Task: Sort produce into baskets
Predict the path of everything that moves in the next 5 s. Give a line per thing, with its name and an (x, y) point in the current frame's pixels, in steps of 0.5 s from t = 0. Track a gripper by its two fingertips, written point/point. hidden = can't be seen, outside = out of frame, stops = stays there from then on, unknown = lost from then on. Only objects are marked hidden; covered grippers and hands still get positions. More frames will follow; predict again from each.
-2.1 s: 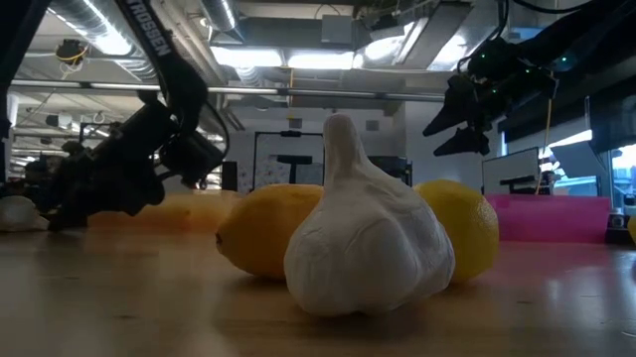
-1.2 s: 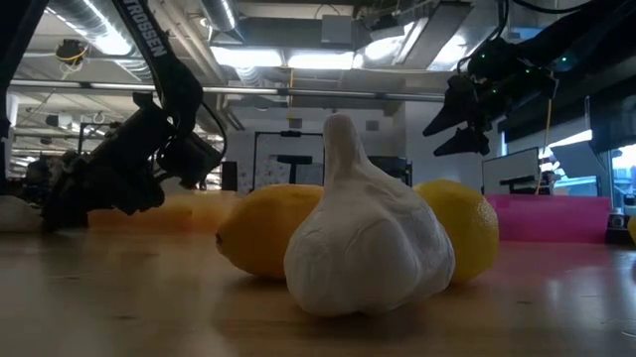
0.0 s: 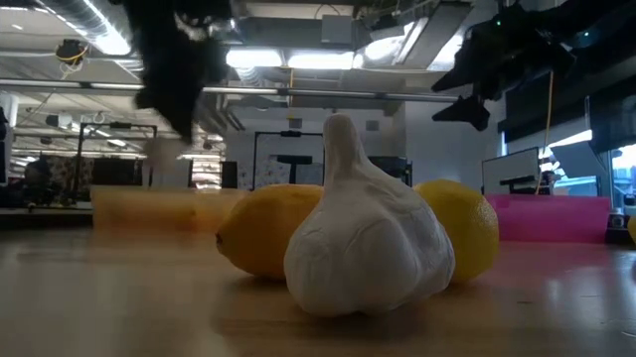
white garlic bulb: (165, 150) (284, 139) hidden hidden hidden hidden hidden hidden hidden hidden hidden
robot's left gripper: (196, 142)/(197, 142) (302, 117)/(302, 116) (355, 173)/(356, 173) (344, 201)/(345, 201) (342, 193)/(350, 193) (319, 183)/(327, 184) (305, 204)/(319, 204) (316, 225)/(326, 229) (344, 179)/(354, 175) (366, 96)/(376, 83) (365, 95)/(376, 81)
robot's right gripper: (433, 87)/(433, 116) (428, 93)/(425, 117) (435, 119)/(423, 139) (436, 146)/(428, 161) (423, 166)/(417, 178) (422, 181)/(417, 192) (423, 180)/(417, 192) (423, 181)/(417, 192) (419, 145)/(406, 164) (395, 70)/(383, 98) (382, 82)/(382, 84)

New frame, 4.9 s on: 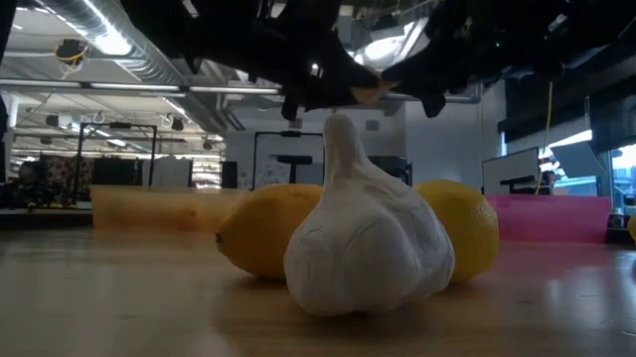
small beige garlic piece: (370, 88) (385, 102) (412, 129) (415, 139) hidden hidden hidden hidden hidden hidden hidden
robot's left gripper: (367, 94)/(376, 81) (363, 98)/(379, 76) (341, 145)/(359, 128) (339, 147)/(357, 131) (339, 147)/(357, 131) (339, 147)/(357, 131) (339, 147)/(357, 131) (299, 118)/(310, 97) (293, 130)/(294, 99) (308, 169)/(312, 126) (290, 233)/(294, 220)
robot's right gripper: (383, 80)/(381, 86) (390, 89)/(390, 90) (435, 122)/(435, 122) (413, 149)/(413, 149) (407, 187)/(408, 187) (408, 198)/(409, 198) (405, 191)/(409, 192) (404, 123)/(403, 127) (426, 112)/(418, 118) (438, 124)/(430, 130) (439, 126)/(431, 132)

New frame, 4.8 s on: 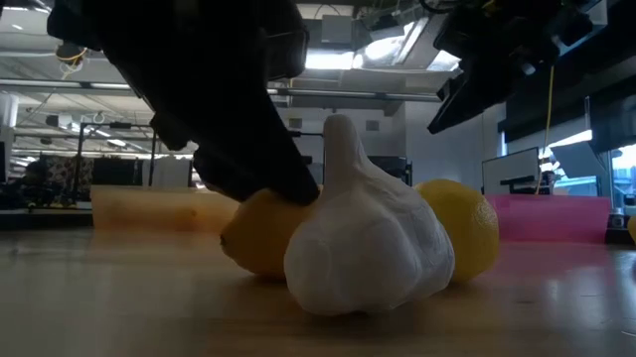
orange-yellow lemon: (284, 231) (277, 224) (266, 192) (255, 137) (237, 138) (225, 169) (213, 199) (209, 214) stops
robot's left gripper: (300, 223)/(306, 201) (289, 239)/(291, 232) (279, 187)/(281, 177) (257, 127)/(261, 119) (225, 145)/(234, 147) (206, 172)/(222, 171) (205, 190)/(222, 189) (211, 167)/(232, 164) (201, 147)/(217, 141) (110, 190)/(122, 196) (4, 178)/(0, 197)
robot's right gripper: (439, 126)/(431, 132) (439, 126)/(431, 132) (437, 124)/(429, 130) (431, 129)/(424, 132) (413, 116)/(408, 118) stops

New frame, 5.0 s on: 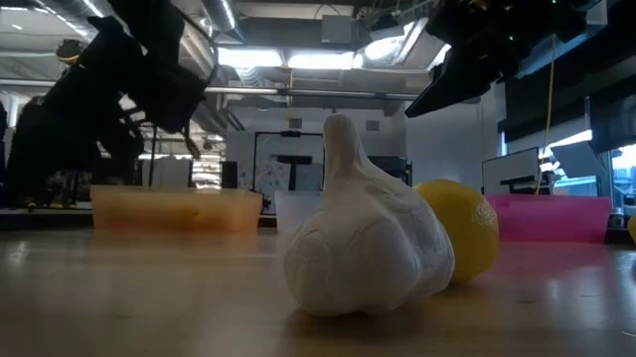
white garlic bulb: hidden hidden hidden hidden (66, 195) (219, 171) hidden hidden hidden hidden hidden
robot's left gripper: (4, 178)/(0, 197) outside outside outside (72, 184)/(65, 186) (217, 161)/(215, 160) (299, 130)/(302, 130) (310, 161)/(315, 161) (304, 192)/(309, 193) (299, 193)/(308, 195) (310, 179)/(320, 180)
robot's right gripper: (411, 114)/(408, 116) (412, 116)/(408, 118) (410, 138)/(406, 139) stops

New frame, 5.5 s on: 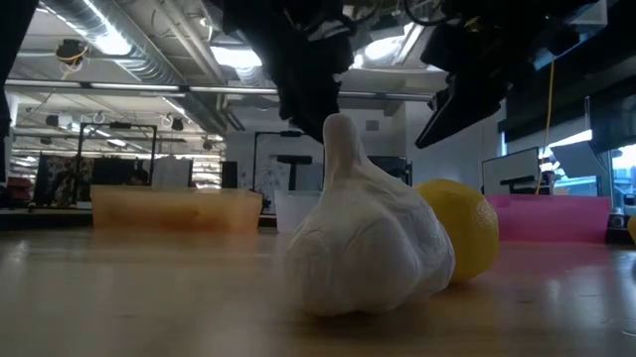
robot's left gripper: (335, 146)/(344, 143) (351, 144)/(362, 129) (417, 109)/(431, 64) (430, 121)/(434, 57) (409, 164)/(407, 136) (458, 136)/(458, 124) (399, 200)/(399, 197) (350, 128)/(350, 126) (347, 141)/(347, 137) (348, 140)/(349, 136) (353, 131)/(354, 126)
robot's right gripper: (426, 142)/(419, 146) (445, 126)/(434, 138) (458, 126)/(443, 137) (459, 135)/(445, 144) (462, 141)/(449, 149) (462, 141)/(449, 150) (470, 147)/(456, 155) (477, 156)/(463, 163) (634, 165)/(605, 175) outside outside

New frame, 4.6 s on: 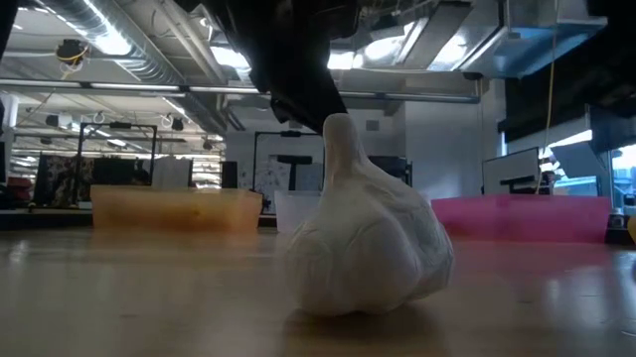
yellow lemon: hidden hidden hidden hidden hidden hidden (632, 107) (522, 96) (464, 95) (448, 89) (431, 69)
robot's left gripper: (348, 139)/(349, 135) (353, 131)/(354, 126) (358, 127)/(359, 122) (358, 129)/(360, 124) (358, 129)/(360, 125) (360, 128)/(361, 123) (366, 125)/(367, 120) (379, 122)/(386, 111) (415, 78)/(424, 68) (429, 48)/(427, 61) (431, 43)/(427, 61)
robot's right gripper: outside outside outside outside outside outside outside (529, 92)/(514, 88) (469, 93)/(461, 89) (454, 81)/(442, 87) (442, 57)/(428, 68)

